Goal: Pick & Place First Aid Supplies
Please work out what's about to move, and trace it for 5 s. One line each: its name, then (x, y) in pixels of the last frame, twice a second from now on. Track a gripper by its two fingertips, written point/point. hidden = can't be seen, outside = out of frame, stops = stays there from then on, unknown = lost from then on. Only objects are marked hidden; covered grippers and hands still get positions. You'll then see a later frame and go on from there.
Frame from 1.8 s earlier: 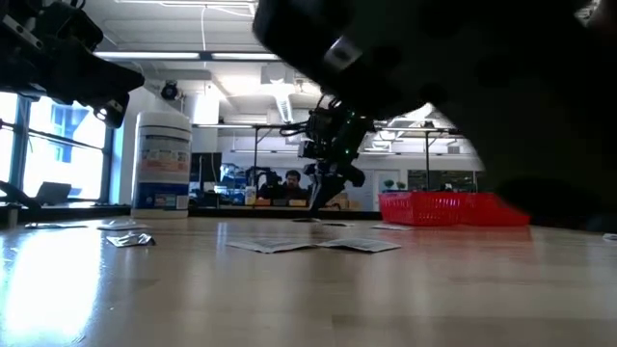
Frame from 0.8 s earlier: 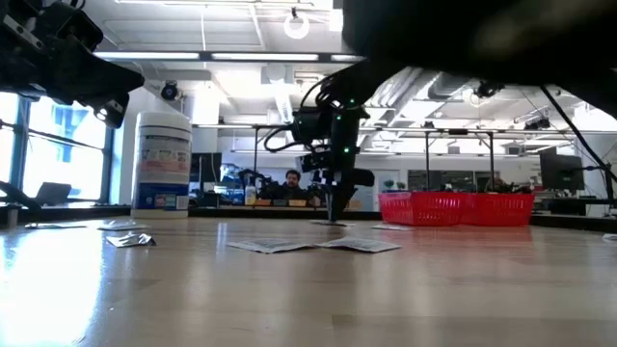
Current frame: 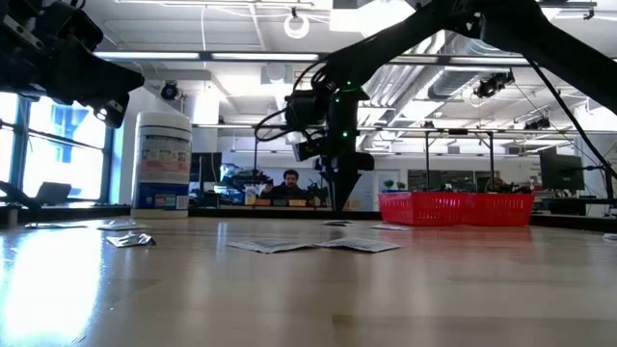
white and orange sachet: (337, 222) (337, 222) (337, 222) (337, 222) (337, 221) (338, 221) (335, 188) (378, 167) hidden hidden hidden
robot's right gripper: (340, 210)/(337, 209) (341, 213)/(337, 211) (346, 219)/(342, 217) (353, 229)/(349, 226) (355, 239)/(353, 238) (350, 226)/(350, 226) (343, 177)/(343, 177) (401, 155)/(401, 155) (446, 185)/(446, 185) (440, 149)/(440, 149) (491, 149)/(488, 151)

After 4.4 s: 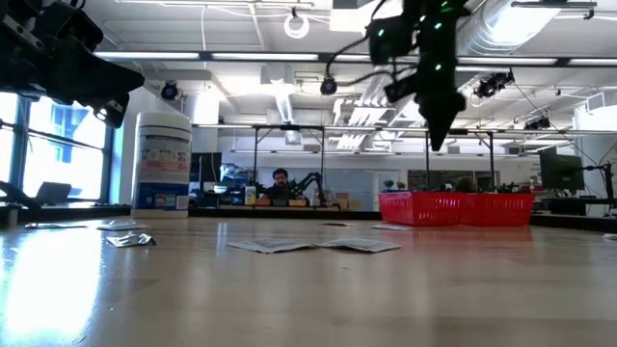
white wipe packet: hidden hidden hidden hidden hidden hidden hidden (525, 179) (481, 163) (485, 186) hidden
robot's right gripper: (437, 151)/(437, 151) (478, 146)/(478, 146) (555, 154)/(537, 164) outside outside outside (607, 246)/(606, 246) (468, 142)/(468, 142) (496, 151)/(496, 151) (487, 191)/(487, 191) (476, 175)/(483, 171)

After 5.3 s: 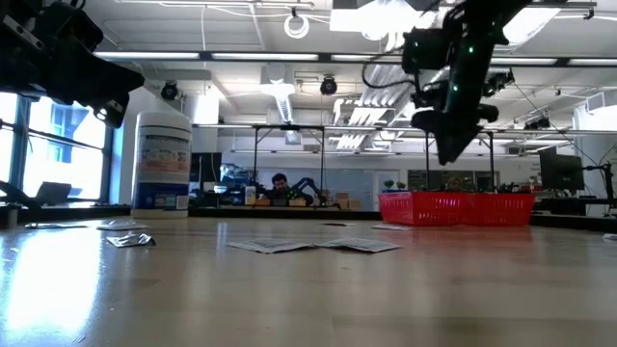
white wipe packet: (392, 227) (392, 227) (392, 227) (392, 227) (395, 230) (405, 235) (408, 236) (409, 235) (424, 209) (444, 177) (460, 151)
robot's right gripper: (441, 165)/(449, 162) (394, 138)/(398, 143) (375, 187)/(381, 186) (363, 221)/(374, 219) (367, 232)/(379, 231) (363, 191)/(370, 194) (371, 207)/(371, 206) (382, 239)/(380, 236) (384, 254)/(384, 253) (373, 184)/(373, 184) (465, 148)/(465, 148)

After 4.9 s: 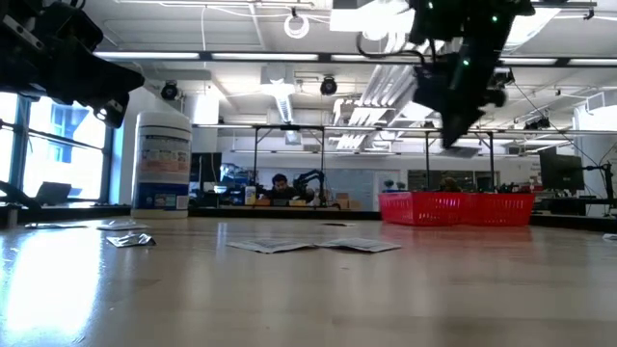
white wipe packet: (615, 237) (615, 237) (615, 237) (615, 237) (615, 237) (615, 237) (615, 237) (574, 237) (534, 236) (525, 236) (525, 236)
robot's right gripper: (446, 149)/(446, 149) (472, 167)/(472, 167) (476, 193)/(478, 191) (480, 165)/(484, 163) (557, 170)/(557, 168) (579, 184)/(580, 182) outside outside (512, 219)/(516, 222) (520, 202)/(519, 203) (503, 217)/(498, 216)

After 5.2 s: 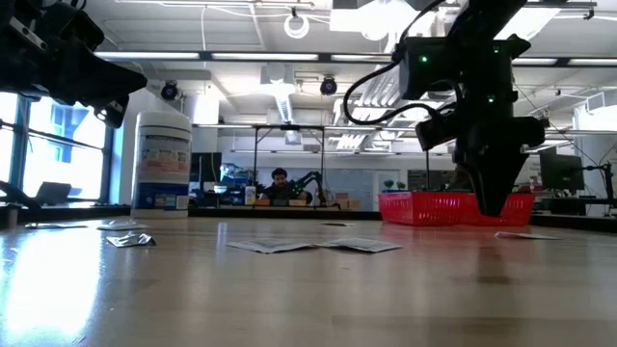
white wipe packet: (525, 236) (516, 224) (506, 211) (494, 192) (478, 154) hidden hidden hidden hidden hidden hidden
robot's right gripper: (495, 217)/(488, 215) (503, 241)/(495, 237) (502, 244)/(499, 242) (476, 181)/(476, 181) (464, 166)/(464, 166) (473, 198)/(475, 196) (450, 168)/(456, 164) (331, 160)/(338, 162) (307, 203)/(319, 203) (315, 222)/(326, 221) (327, 232)/(332, 231)

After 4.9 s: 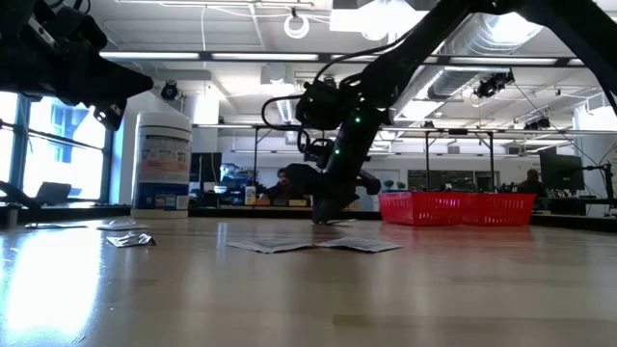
white and orange sachet: (338, 222) (337, 221) (338, 222) (337, 223) (336, 223) (334, 223) (332, 220) (330, 211) (367, 191) (456, 160) (484, 176)
robot's right gripper: (326, 231)/(332, 230) (326, 221)/(327, 221) (318, 197)/(319, 197) (318, 204)/(323, 203) (326, 223)/(330, 221) (327, 232)/(331, 230) (327, 229)/(327, 229) (317, 206)/(317, 206) (342, 179)/(342, 179) (446, 143)/(446, 143) (478, 183)/(478, 183)

